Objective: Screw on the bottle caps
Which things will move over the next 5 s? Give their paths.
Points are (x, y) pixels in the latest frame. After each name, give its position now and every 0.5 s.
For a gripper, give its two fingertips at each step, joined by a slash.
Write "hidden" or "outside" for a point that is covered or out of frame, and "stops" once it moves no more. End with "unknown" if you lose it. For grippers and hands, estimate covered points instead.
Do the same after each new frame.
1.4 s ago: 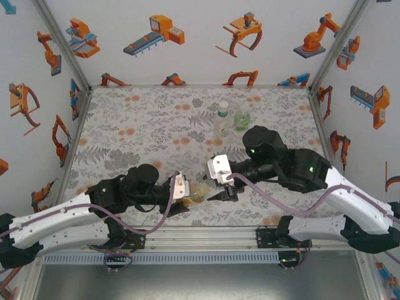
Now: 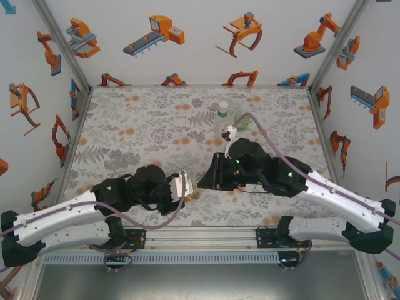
yellow drink bottle: (190, 192) (192, 193) (193, 194) (194, 195) (194, 196) (193, 195) (193, 188) (195, 186) (197, 189) (198, 193) (198, 194)
pale yellow bottle cap: (201, 186) (202, 187) (203, 189) (204, 191) (204, 192) (204, 190) (204, 182) (206, 180) (208, 183) (208, 187) (209, 189)
robot's left gripper: (189, 190)/(191, 204) (192, 188)/(194, 202) (195, 189)/(196, 204) (197, 193)/(196, 208) (197, 193)/(196, 209) (196, 193)/(196, 209) (194, 182)/(197, 197) (193, 181)/(196, 195) (198, 185)/(200, 199) (201, 191)/(201, 206) (202, 192)/(202, 207)
robot's right gripper: (200, 172)/(207, 173) (200, 164)/(210, 166) (203, 172)/(209, 158) (204, 198)/(201, 180) (202, 197)/(199, 183) (199, 194)/(198, 183) (201, 166)/(207, 163) (206, 162)/(212, 163) (204, 156)/(213, 148) (205, 191)/(205, 172) (204, 195)/(203, 179)

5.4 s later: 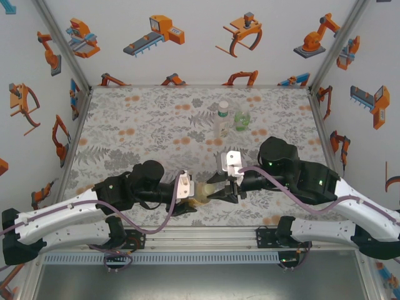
yellow drink bottle: (197, 194) (196, 193) (195, 187) (198, 189) (202, 193) (206, 197) (206, 198) (203, 185) (205, 178) (207, 184) (208, 190)
pale yellow bottle cap: (208, 189) (208, 188) (206, 180) (209, 182) (213, 187) (217, 191) (217, 194) (213, 179) (217, 170) (218, 177) (220, 183)
robot's left gripper: (202, 192)/(202, 208) (202, 192)/(201, 208) (198, 183)/(200, 197) (196, 180)/(200, 194) (203, 188)/(204, 203) (210, 196)/(208, 212) (210, 198)/(208, 213) (206, 184)/(207, 199) (205, 172)/(209, 186) (210, 182)/(211, 198) (212, 189)/(211, 205)
robot's right gripper: (204, 193)/(203, 179) (204, 190)/(203, 180) (203, 164)/(209, 161) (207, 158)/(215, 160) (217, 164)/(224, 151) (214, 198)/(212, 179) (212, 197)/(211, 185) (210, 170)/(214, 162) (221, 153)/(228, 155) (217, 153)/(227, 146) (217, 194)/(217, 173)

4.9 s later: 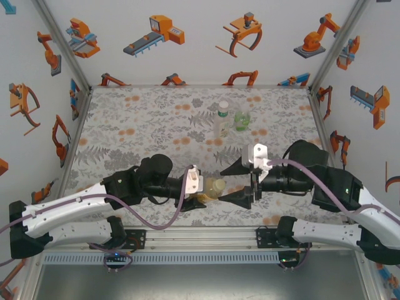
yellow drink bottle: (209, 191) (206, 186) (204, 182) (203, 174) (203, 173) (201, 185) (200, 191) (199, 184) (197, 177) (194, 171) (196, 160)
pale yellow bottle cap: (220, 184) (218, 180) (215, 175) (214, 165) (214, 164) (213, 177) (211, 183) (209, 175) (205, 168) (200, 161) (200, 148)
robot's left gripper: (212, 189)/(211, 204) (212, 191)/(210, 207) (210, 184)/(210, 200) (202, 166)/(208, 180) (203, 168)/(208, 181) (206, 186)/(206, 202) (207, 192)/(205, 209) (203, 174)/(207, 189) (196, 167)/(202, 180) stops
robot's right gripper: (217, 191)/(218, 170) (214, 194)/(213, 179) (213, 173)/(213, 170) (217, 145)/(223, 146) (211, 147)/(221, 143) (213, 184)/(214, 164) (207, 188)/(206, 177) (206, 156)/(211, 150) (199, 148)/(205, 146) (193, 149)/(203, 145) (195, 149)/(202, 146)

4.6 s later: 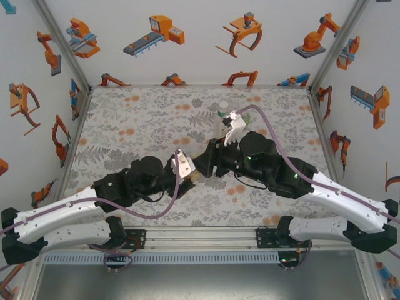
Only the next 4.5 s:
yellow drink bottle: (194, 169) (197, 157) (200, 145) (201, 134) (199, 130) (197, 126) stops
pale yellow bottle cap: (199, 160) (201, 145) (202, 131) (203, 118) (200, 114) (197, 111) stops
robot's left gripper: (195, 167)/(201, 180) (194, 166)/(202, 184) (175, 157)/(189, 180) (168, 162)/(183, 181) (166, 162)/(182, 181) (166, 162)/(182, 180) (162, 155)/(181, 170) (141, 140)/(164, 148) (123, 142)/(145, 145) (117, 142)/(138, 142)
robot's right gripper: (193, 149)/(203, 145) (196, 148)/(203, 145) (200, 129)/(208, 126) (196, 108)/(203, 106) (190, 102)/(197, 99) (186, 102)/(197, 98) (194, 95)/(212, 88) (245, 117)/(269, 113) (266, 143)/(287, 143) (267, 142)/(288, 143)

